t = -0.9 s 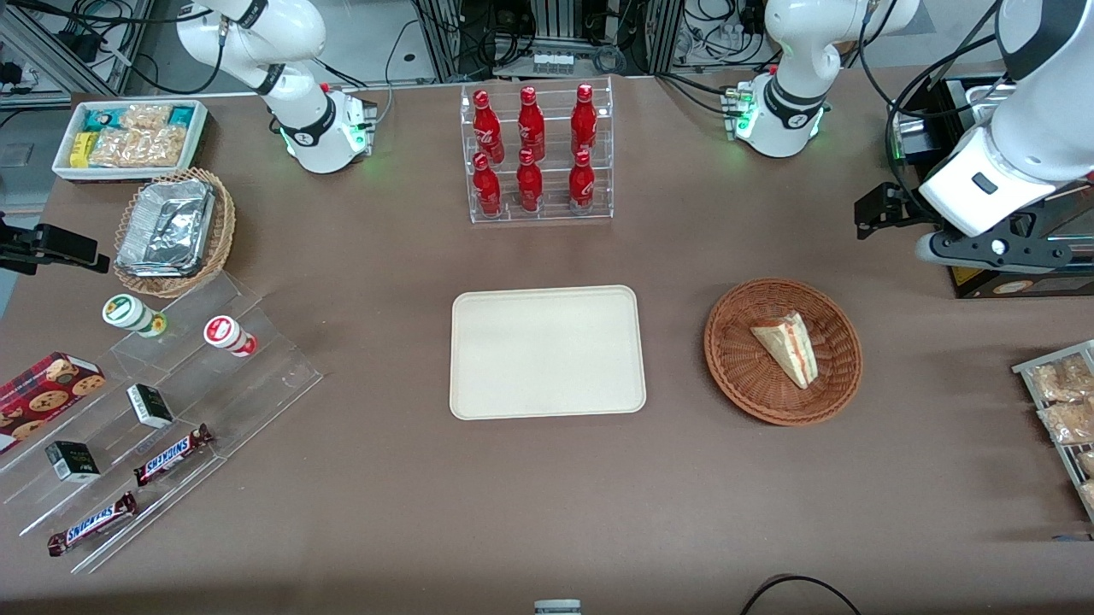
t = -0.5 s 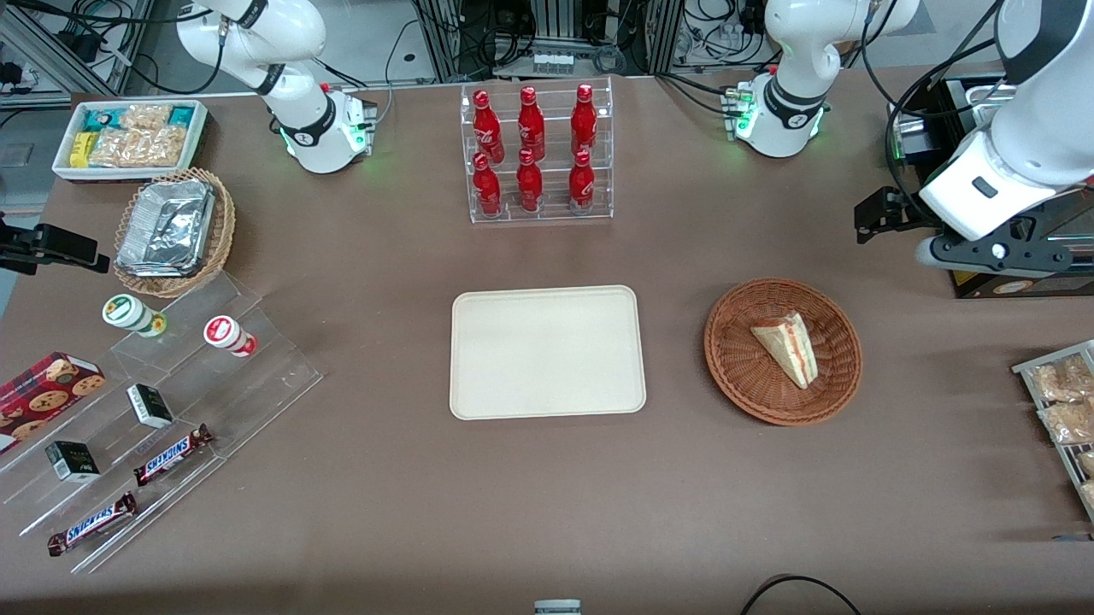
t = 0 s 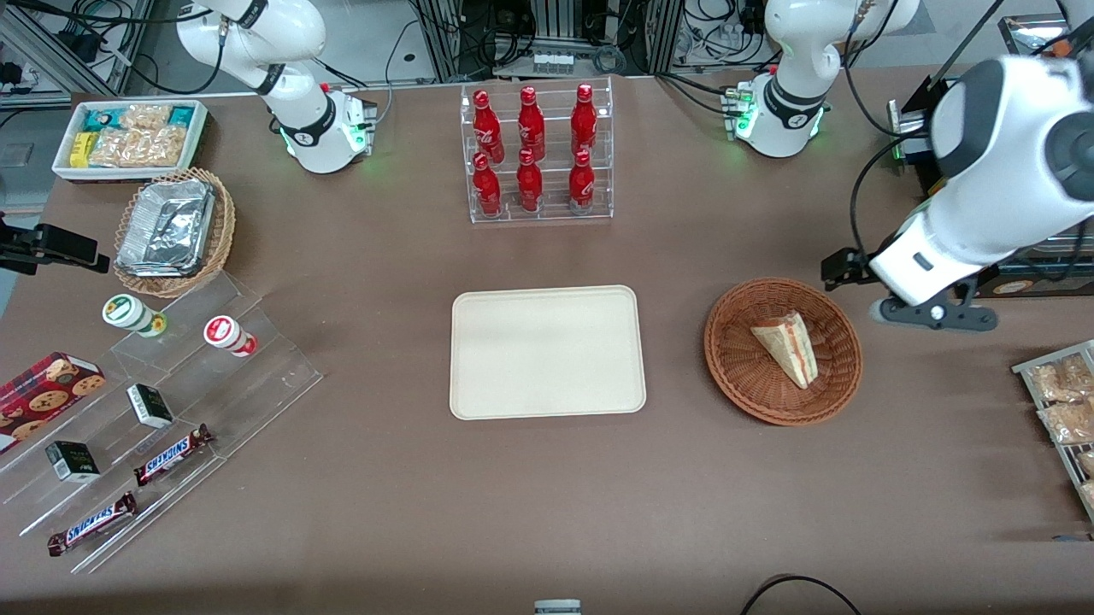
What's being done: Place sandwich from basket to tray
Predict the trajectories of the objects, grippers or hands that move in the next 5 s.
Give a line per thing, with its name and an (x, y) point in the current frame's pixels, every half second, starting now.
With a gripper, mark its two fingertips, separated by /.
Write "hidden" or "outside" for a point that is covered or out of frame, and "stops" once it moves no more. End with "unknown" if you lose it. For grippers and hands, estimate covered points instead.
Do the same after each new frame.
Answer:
triangular sandwich: (788, 349) (788, 349) (788, 349) (788, 349) (788, 349) (788, 349) (789, 347) (768, 354) (679, 358) (614, 357) (555, 354)
gripper: (829, 286)/(891, 292) (801, 309)/(856, 313) (794, 320)/(843, 308) (792, 335)/(826, 305) (780, 343)/(812, 313) (772, 346)/(801, 317) (780, 335)/(791, 325) (770, 333)/(777, 329) (676, 336)/(684, 334) (583, 332)/(590, 330) (542, 334)/(550, 332)

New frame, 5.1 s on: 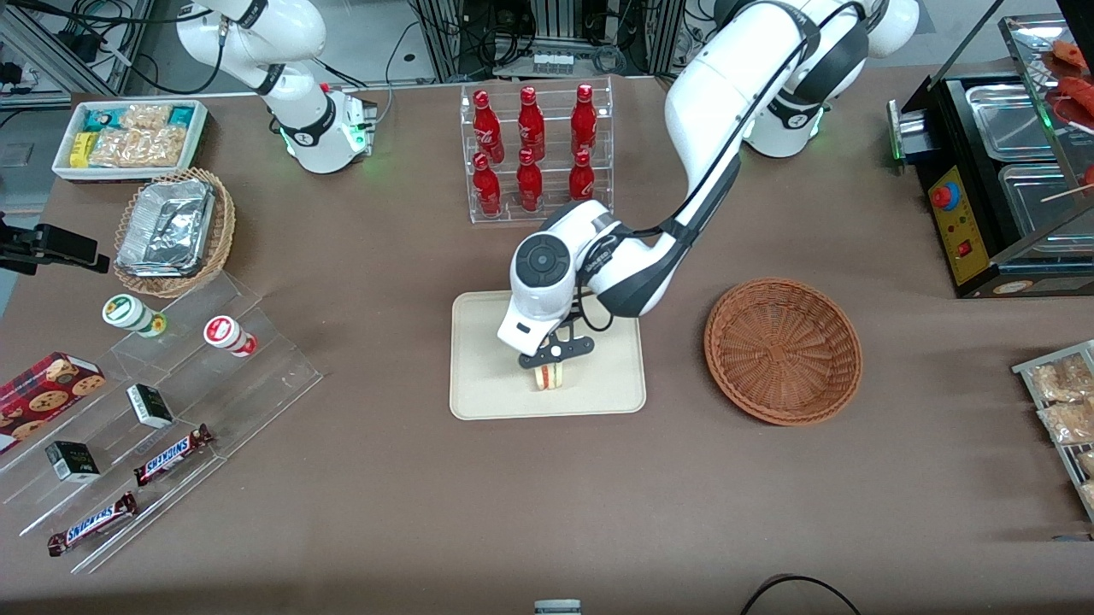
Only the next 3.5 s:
gripper: (541, 333)/(548, 331) (543, 332)/(550, 330) (540, 335)/(550, 332) (519, 339)/(560, 326) (568, 338)/(621, 326) (675, 345)/(733, 337) (769, 317)/(832, 316) (831, 263)/(897, 269)

